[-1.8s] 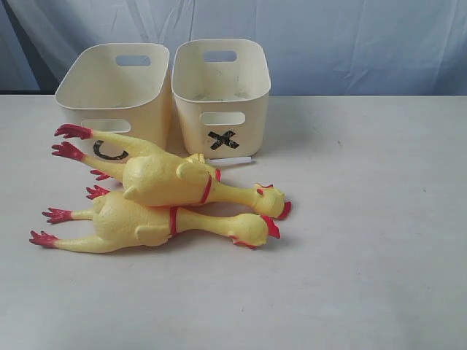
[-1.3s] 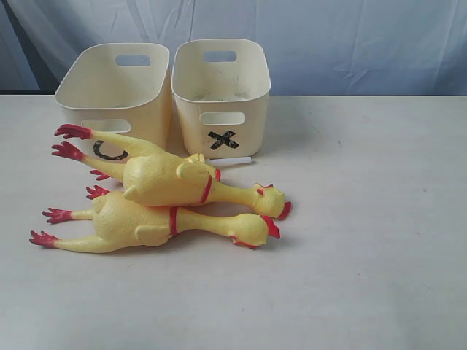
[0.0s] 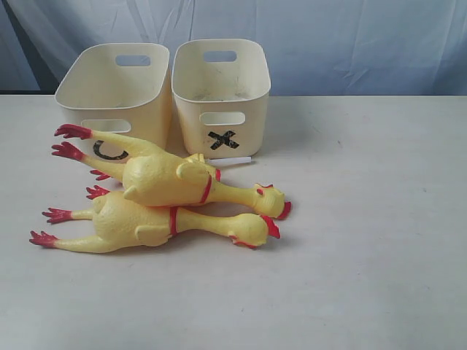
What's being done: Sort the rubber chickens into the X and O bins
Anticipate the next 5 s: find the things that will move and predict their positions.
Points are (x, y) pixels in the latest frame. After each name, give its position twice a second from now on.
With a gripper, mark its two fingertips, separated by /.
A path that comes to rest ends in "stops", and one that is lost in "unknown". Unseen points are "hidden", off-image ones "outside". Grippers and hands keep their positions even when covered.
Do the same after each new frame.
robot's left gripper: outside outside outside outside outside outside outside outside (42, 110)/(43, 111) (157, 121)/(163, 139) (237, 122)/(244, 154)

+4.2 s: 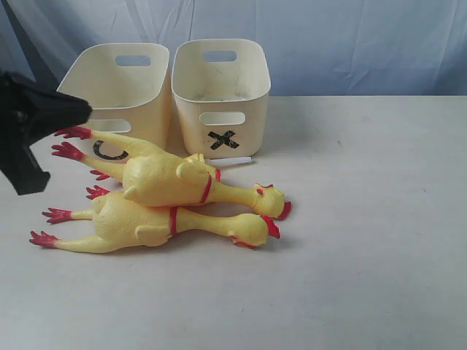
robot's left gripper: (87, 109)/(88, 109) (196, 109)/(205, 140) (256, 133)/(263, 164) (262, 140)/(271, 165) (256, 131)/(266, 143) (259, 135)/(264, 151) (247, 142)/(253, 156) (220, 164)/(230, 181) (235, 166)/(235, 187) (238, 172)/(236, 201) (239, 179)/(234, 206)

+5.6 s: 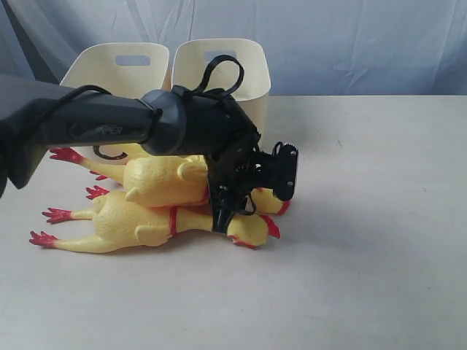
yellow rubber chicken: (169, 179) (168, 177) (167, 169) (157, 142) (109, 93) (24, 34) (26, 9) (62, 6) (85, 22) (112, 50) (113, 64)
robot's left gripper: (239, 186)/(234, 212) (239, 189)/(237, 203) (232, 193)/(229, 207) (225, 156)/(225, 170) (185, 32)/(194, 45) outside outside outside outside outside (104, 5)/(110, 1)

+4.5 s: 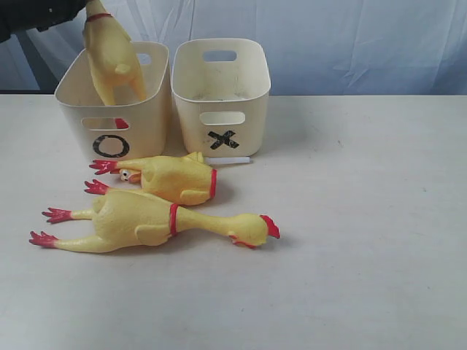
yellow rubber chicken: (112, 50) (113, 64) (115, 69) (116, 75) stops
robot's left gripper: outside (104, 5)/(110, 1) (101, 20)/(110, 14) (98, 32)/(117, 22) (89, 14)/(111, 10) (106, 16)/(106, 16) (93, 55)/(93, 55) (116, 115)/(116, 115) (189, 211)/(189, 212) (232, 206)/(224, 242) (237, 205)/(231, 238)

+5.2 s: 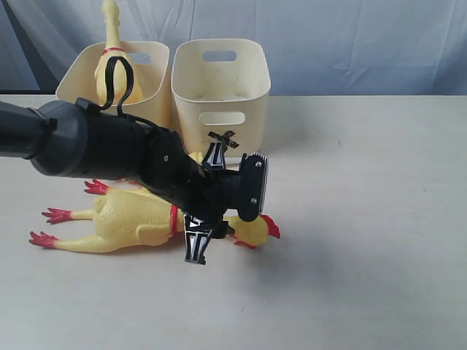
yellow rubber chicken: (151, 223) (151, 223) (151, 223) (151, 223) (151, 223) (151, 223) (152, 223) (108, 195) (54, 152) (21, 85) (20, 25)
robot's left gripper: (238, 204)/(232, 237) (238, 205)/(232, 238) (235, 210)/(227, 243) (232, 208)/(225, 241) (232, 215)/(224, 247) (230, 223)/(227, 237) (233, 205)/(234, 218) (202, 155)/(207, 167) (101, 64)/(111, 70) outside outside

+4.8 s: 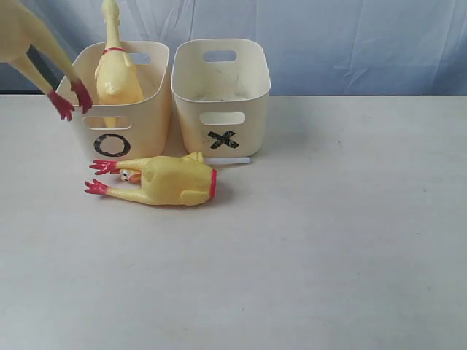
yellow rubber chicken: (18, 33) (21, 13) (43, 21) (77, 40) (101, 55) (123, 69) (130, 67) stops
robot's left gripper: outside outside outside outside outside outside outside outside/(130, 0) (94, 17)/(114, 32) (67, 4)/(90, 19) (19, 32)/(39, 42)

